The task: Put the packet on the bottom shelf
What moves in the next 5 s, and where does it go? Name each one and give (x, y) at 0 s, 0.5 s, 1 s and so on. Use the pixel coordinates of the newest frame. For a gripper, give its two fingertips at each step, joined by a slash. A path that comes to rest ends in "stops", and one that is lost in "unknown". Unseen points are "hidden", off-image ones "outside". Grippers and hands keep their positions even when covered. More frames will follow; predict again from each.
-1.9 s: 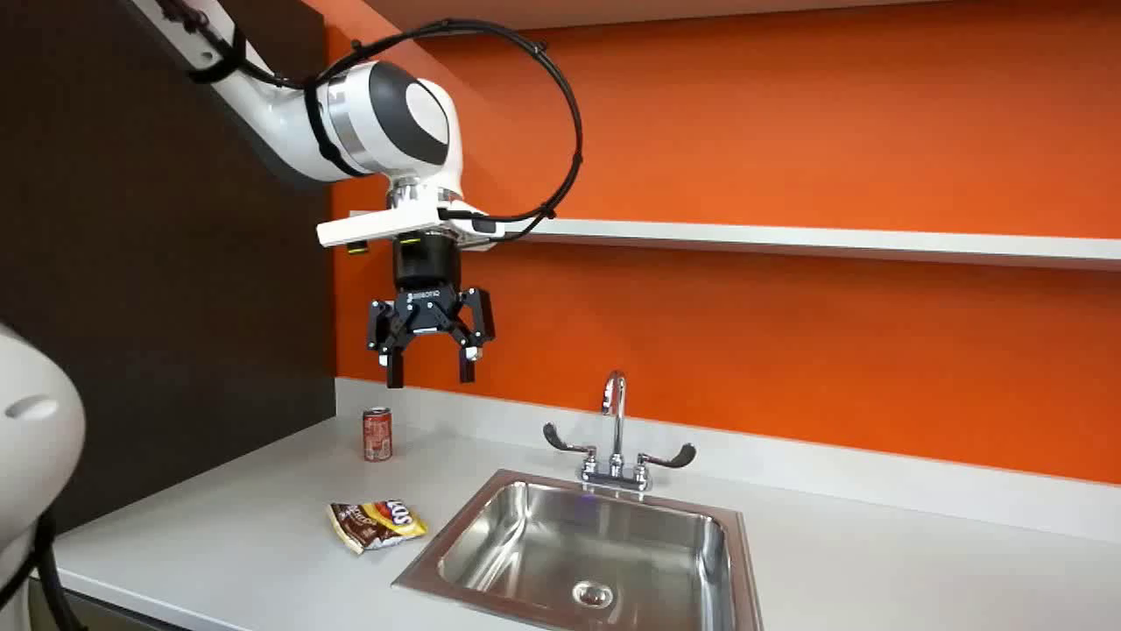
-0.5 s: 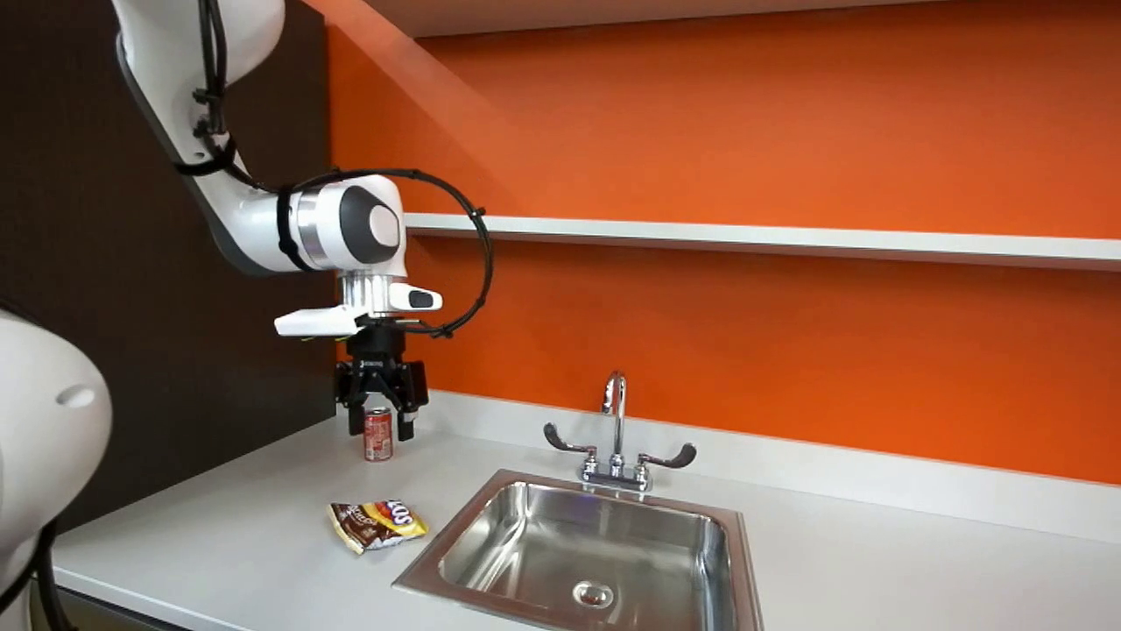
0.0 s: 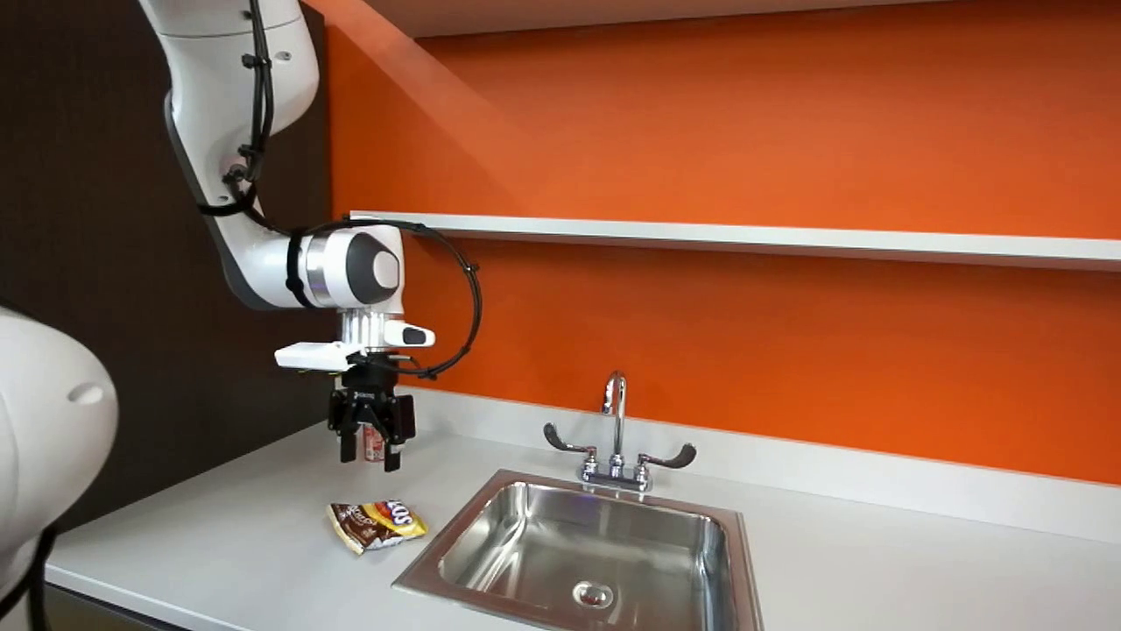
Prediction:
gripper: (394, 469)/(350, 462) (385, 490)/(346, 478) (381, 503)/(346, 489) (387, 509)/(358, 492) (399, 512)/(380, 494) (399, 516)/(385, 497) (397, 517)/(384, 499) (391, 524)/(378, 505) (388, 525)/(382, 516) stops

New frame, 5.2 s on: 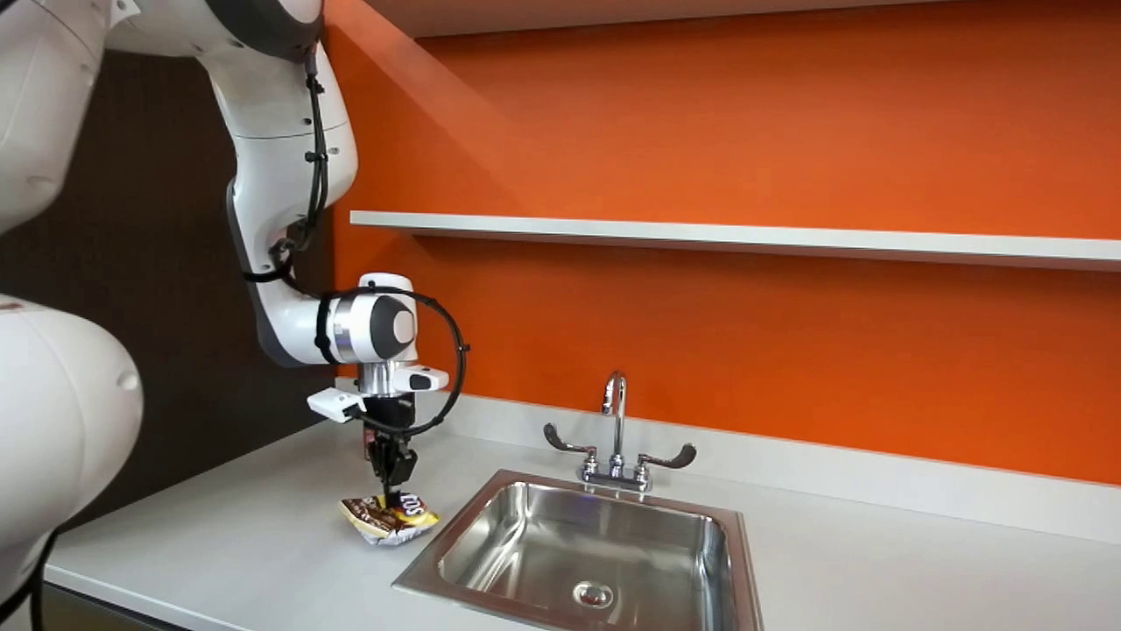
brown and yellow candy packet: (389, 517) (395, 473) (391, 410) (386, 346) (389, 285) (393, 225) (405, 183) (430, 186) (438, 186) (446, 199) (452, 203)
gripper: (393, 507)/(393, 506) (403, 464)/(403, 464) (404, 406)/(403, 406) (393, 337)/(392, 337) (380, 257)/(380, 257) (383, 195)/(382, 195) (409, 169)/(409, 169) (435, 179)/(434, 179) (440, 174)/(440, 174) (449, 193)/(449, 193) (466, 197)/(451, 197)

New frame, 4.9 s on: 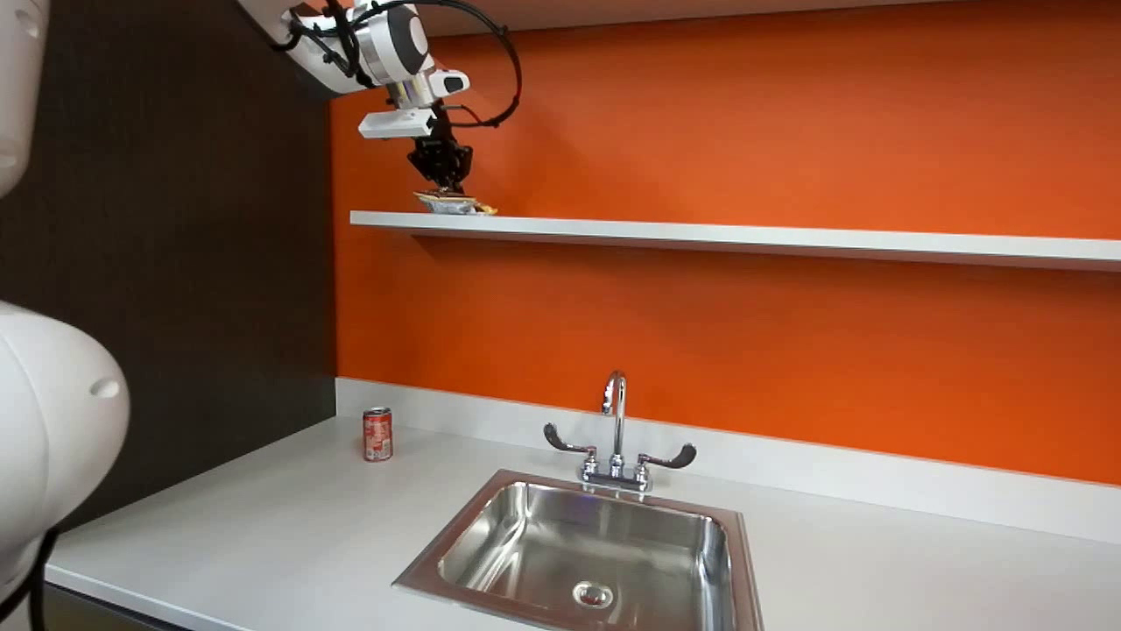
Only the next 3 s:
gripper: (462, 198)/(453, 198) (474, 187)/(443, 188) (474, 162)/(436, 165) (461, 150)/(419, 159) (445, 194)/(390, 206) (423, 293)/(358, 296) (393, 350)/(323, 350)

